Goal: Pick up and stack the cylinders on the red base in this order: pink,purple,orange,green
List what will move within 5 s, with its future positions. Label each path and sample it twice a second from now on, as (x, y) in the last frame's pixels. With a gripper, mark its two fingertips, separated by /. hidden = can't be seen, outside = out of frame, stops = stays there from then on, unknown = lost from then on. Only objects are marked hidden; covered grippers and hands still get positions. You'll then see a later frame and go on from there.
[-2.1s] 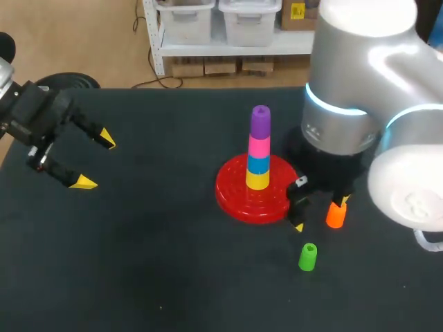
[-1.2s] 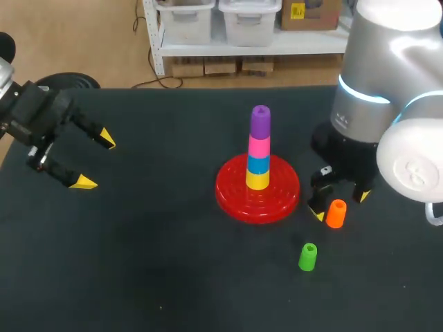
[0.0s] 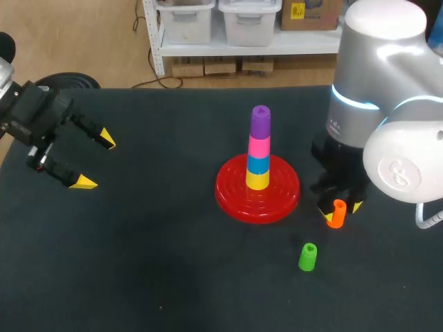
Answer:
orange cylinder: (336, 214) (333, 193) (329, 172) (311, 133) (287, 89) (264, 90) (265, 89) (263, 89) (262, 91) (262, 95) (262, 96)
robot's right gripper: (329, 218)/(350, 210) (332, 218)/(345, 213) (330, 187)/(343, 181) (320, 126)/(333, 118) (285, 93)/(298, 84) (263, 94)/(275, 85) (264, 92)/(277, 85) (263, 93)/(275, 86) (260, 94)/(272, 87) (263, 99)/(275, 91) (261, 100)/(273, 92)

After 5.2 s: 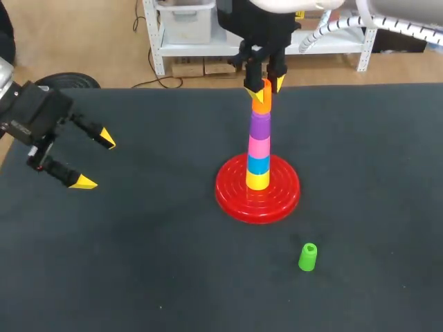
robot's right gripper: (261, 100)/(273, 92) (263, 99)/(274, 91) (265, 103)/(277, 95) (264, 103)/(276, 95) (261, 104)/(272, 97) (260, 103)/(272, 95) (251, 113)/(288, 88) (284, 167)/(325, 141) (289, 197)/(329, 174) (284, 225)/(320, 202) (286, 234)/(321, 211)

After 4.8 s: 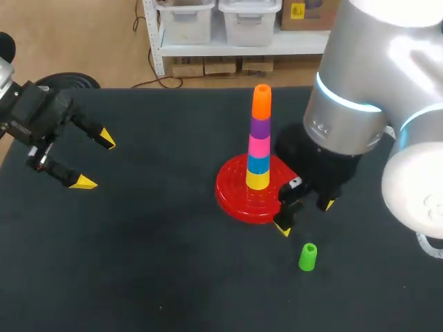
green cylinder: (308, 257) (308, 257) (308, 257) (308, 257) (308, 257) (308, 257) (306, 257) (308, 225) (305, 152) (293, 104) (279, 80)
robot's right gripper: (286, 231)/(321, 208) (285, 241)/(319, 216) (281, 254)/(316, 232) (294, 265)/(327, 243) (292, 268)/(326, 247) (297, 267)/(321, 252) (304, 264)/(314, 258) (304, 240)/(314, 233) (309, 154)/(320, 145) (285, 100)/(295, 91) (271, 72)/(282, 63)

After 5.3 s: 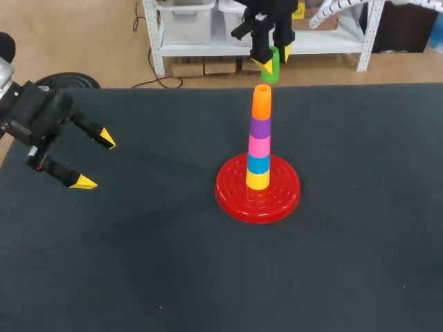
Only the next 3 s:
green cylinder: (270, 65) (266, 71) (263, 77) (264, 76) (264, 74) (264, 75) (264, 78)
robot's right gripper: (270, 70)/(281, 61) (267, 79)/(277, 70) (264, 83)/(273, 75) (264, 80)/(274, 72) (264, 79)/(274, 72) (264, 82)/(273, 74) (266, 84)/(275, 77)

